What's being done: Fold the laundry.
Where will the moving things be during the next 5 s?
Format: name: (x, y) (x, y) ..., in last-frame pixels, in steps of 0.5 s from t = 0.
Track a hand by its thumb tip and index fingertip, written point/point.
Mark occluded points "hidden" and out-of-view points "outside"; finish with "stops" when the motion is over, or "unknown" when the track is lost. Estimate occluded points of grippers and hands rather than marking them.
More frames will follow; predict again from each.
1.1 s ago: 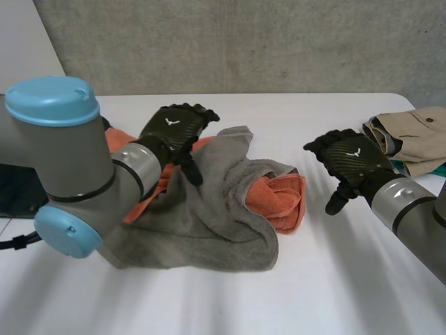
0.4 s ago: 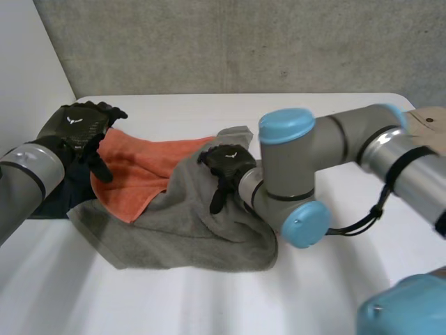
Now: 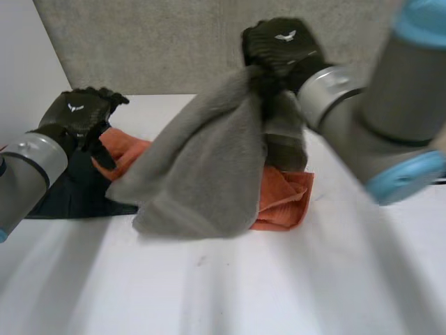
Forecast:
grey towel: (213, 159) (338, 181) (317, 209) (307, 213) (307, 217) (301, 218) (274, 217) (256, 236) (258, 232) (268, 202) (270, 149)
orange towel: (203, 181) (180, 178) (180, 178) (141, 159) (85, 136) (51, 122) (73, 147) stops
dark navy trousers: (68, 178) (68, 178) (68, 178) (68, 178) (55, 170) (43, 163) (61, 174) stops
left robot hand: (112, 167)/(128, 101) (158, 177)/(181, 121) (146, 195)/(169, 156) (73, 103)/(79, 66) (25, 86)/(24, 44) (24, 102)/(18, 59) (68, 144)/(73, 82) (144, 193)/(166, 131) (167, 213)/(192, 154) (179, 201)/(200, 148) (193, 177)/(205, 149)
right robot hand: (261, 92)/(249, 68) (388, 114)/(376, 96) (367, 159)/(355, 142) (355, 163)/(342, 146) (344, 169)/(332, 153) (328, 172)/(315, 156) (292, 171)/(267, 147) (315, 238)/(255, 184) (277, 211)/(231, 176) (272, 129)/(241, 106) (316, 57)/(294, 33)

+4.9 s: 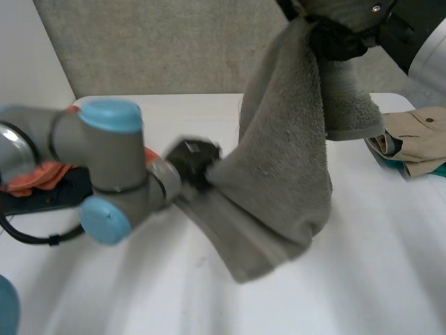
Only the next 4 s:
grey towel: (279, 157) (233, 115) (236, 169) (237, 190) (240, 166) (261, 143) (233, 52) (202, 129) (181, 119)
left robot hand: (206, 187)/(218, 159) (145, 135)/(151, 110) (136, 201)/(149, 157) (148, 240)/(164, 201) (131, 167)/(135, 143) (106, 105)/(118, 80) outside (139, 127)/(147, 106) (122, 78)/(141, 45)
right robot hand: (315, 43)/(293, 20) (322, 112)/(298, 87) (338, 166)/(306, 118) (335, 204)/(307, 171) (362, 134)/(351, 117) (401, 103)/(382, 87) outside (332, 154)/(311, 98) (245, 191)/(245, 137)

